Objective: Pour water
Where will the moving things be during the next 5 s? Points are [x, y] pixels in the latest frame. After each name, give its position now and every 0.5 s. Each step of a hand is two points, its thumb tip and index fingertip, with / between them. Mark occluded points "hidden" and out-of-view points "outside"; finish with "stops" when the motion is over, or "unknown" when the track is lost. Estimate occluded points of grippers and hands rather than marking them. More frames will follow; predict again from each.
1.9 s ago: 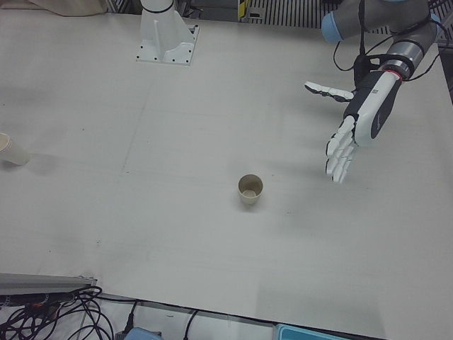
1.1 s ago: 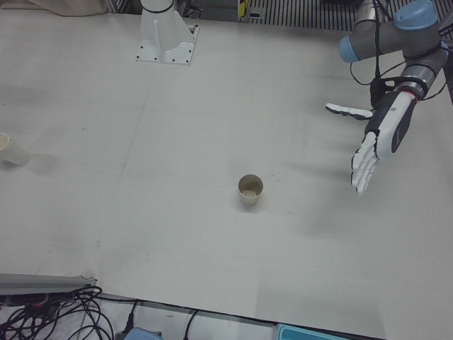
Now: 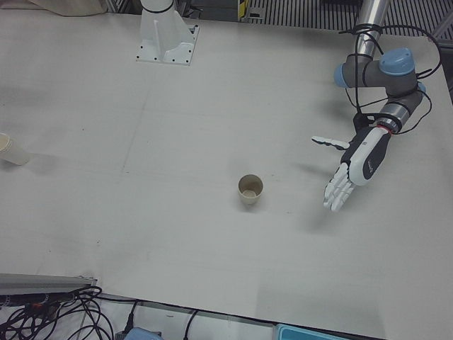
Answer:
right robot hand: [312, 138]/[326, 198] [300, 146]/[312, 210] [289, 151]/[299, 218] [279, 152]/[286, 217] [268, 153]/[274, 216] [261, 154]/[265, 217] [257, 156]/[262, 219] [254, 158]/[259, 221] [251, 160]/[256, 223] [247, 162]/[251, 225] [244, 164]/[247, 227]

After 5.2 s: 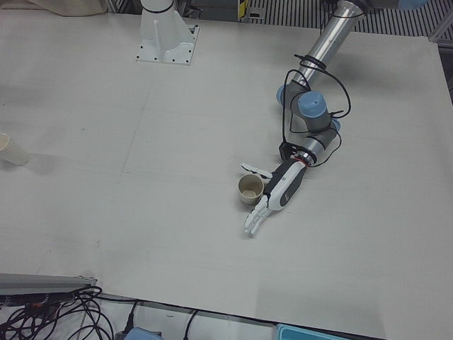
beige paper cup: [251, 189] [251, 189] [251, 188] [252, 188] [252, 188] [255, 184] [259, 178] [263, 173] [268, 172] [274, 172] [279, 173]
right robot hand: [242, 165]/[246, 227] [243, 170]/[242, 217] [244, 174]/[238, 207] [244, 177]/[237, 199] [241, 176]/[240, 197] [242, 172]/[244, 193] [244, 166]/[247, 187] [247, 159]/[250, 182] [252, 158]/[255, 181] [257, 159]/[261, 182] [261, 159]/[266, 183]

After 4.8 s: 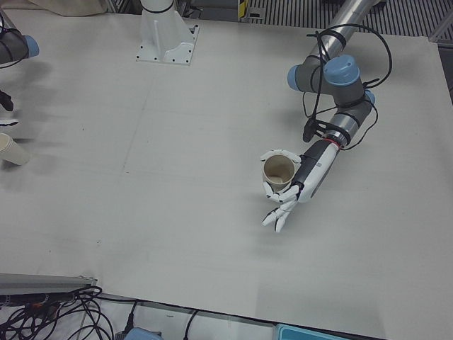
beige paper cup: [278, 173] [281, 173] [283, 174] [284, 175] [285, 176] [286, 175] [287, 175] [288, 174] [290, 174] [290, 173] [286, 171]
white paper cup: [11, 149] [11, 149] [12, 149] [12, 148] [13, 147] [13, 148] [13, 148] [14, 148] [15, 146] [16, 144] [17, 142]
right robot hand: [260, 159]/[265, 183] [263, 159]/[268, 182] [265, 159]/[269, 183] [266, 160]/[270, 184] [267, 161]/[272, 185] [268, 161]/[273, 185] [269, 161]/[273, 184] [270, 161]/[275, 184] [271, 160]/[276, 184] [272, 160]/[277, 183] [268, 158]/[273, 181]
left robot hand: [18, 122]/[0, 170] [21, 124]/[0, 170] [22, 127]/[3, 167] [22, 130]/[7, 163] [21, 133]/[10, 160] [21, 133]/[7, 160] [21, 132]/[2, 160] [22, 132]/[6, 160] [21, 133]/[12, 157] [19, 132]/[12, 153] [18, 132]/[12, 149]

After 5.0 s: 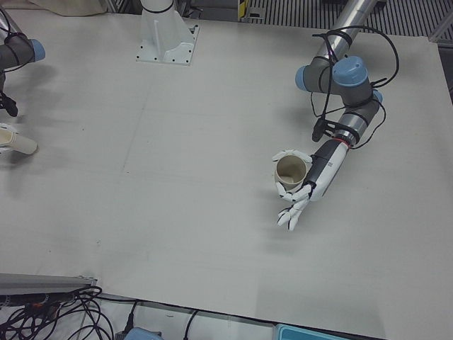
beige paper cup: [291, 173] [245, 159] [199, 144] [162, 130] [125, 115] [102, 107] [99, 106] [97, 104] [98, 104] [145, 129] [193, 154]
white paper cup: [17, 142] hidden hidden hidden hidden hidden [2, 86] [5, 81] [8, 76] hidden hidden
right robot hand: [273, 159]/[277, 183] [230, 143]/[229, 167] [189, 127]/[181, 152] [154, 113]/[143, 136] [120, 98]/[104, 120] [99, 89]/[81, 112] [96, 88]/[78, 111] [94, 86]/[75, 109] [95, 86]/[76, 109] [139, 112]/[125, 136] [183, 137]/[175, 163]
left robot hand: [18, 132]/[12, 149] outside outside outside outside outside [21, 72]/[0, 82] [28, 73]/[0, 74] [33, 73]/[1, 68] outside outside

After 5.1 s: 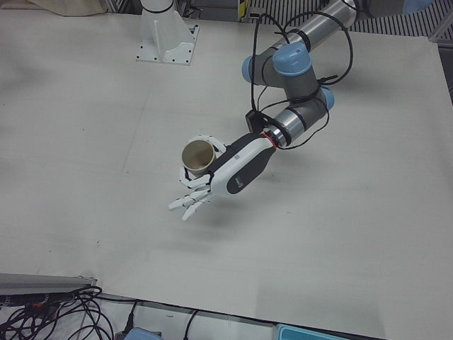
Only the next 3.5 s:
beige paper cup: [200, 158] [236, 162] [272, 166] [307, 171] [324, 176] [337, 181] [335, 182] [333, 183]
right robot hand: [189, 141]/[182, 167] [223, 147]/[220, 172] [257, 153]/[258, 176] [290, 159]/[294, 180] [307, 166]/[312, 186] [322, 171]/[327, 190] [324, 170]/[324, 194] [326, 169]/[322, 198]

